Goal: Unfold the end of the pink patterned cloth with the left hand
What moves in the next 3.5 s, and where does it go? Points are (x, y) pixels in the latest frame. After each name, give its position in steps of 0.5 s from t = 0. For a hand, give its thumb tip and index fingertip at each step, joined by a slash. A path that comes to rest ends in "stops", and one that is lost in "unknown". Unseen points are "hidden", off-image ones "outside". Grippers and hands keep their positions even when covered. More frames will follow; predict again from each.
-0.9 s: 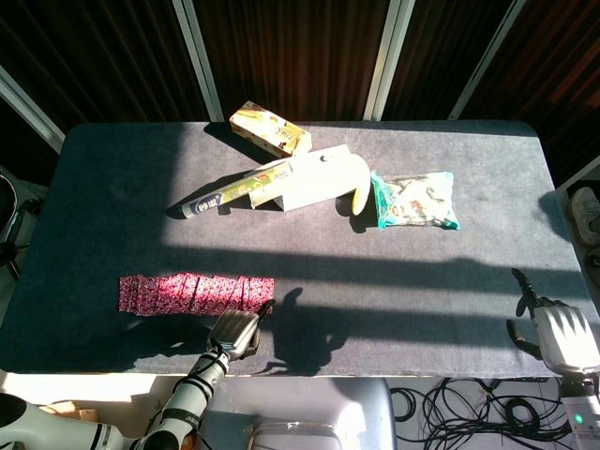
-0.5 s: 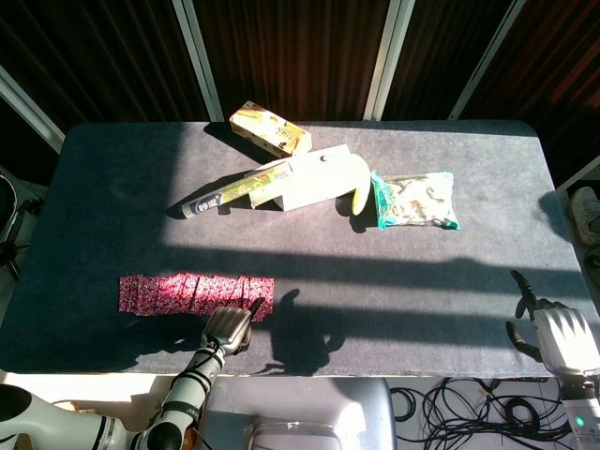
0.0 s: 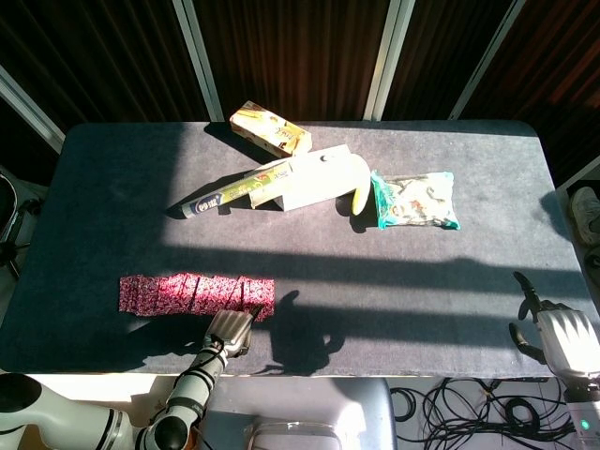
pink patterned card: (262, 298) (266, 323) (257, 344) (257, 344) (258, 345) (261, 352) (264, 356) (264, 356)
pink patterned card: (255, 296) (253, 303) (260, 304) (260, 304) (262, 307) (275, 321) (283, 329) (285, 331)
left hand: (244, 351)/(260, 307) (247, 369)/(265, 330) (237, 377)/(257, 338) (237, 357)/(257, 309) (245, 358)/(262, 315) (254, 374)/(276, 330) (264, 386)/(288, 342) (253, 380)/(284, 330)

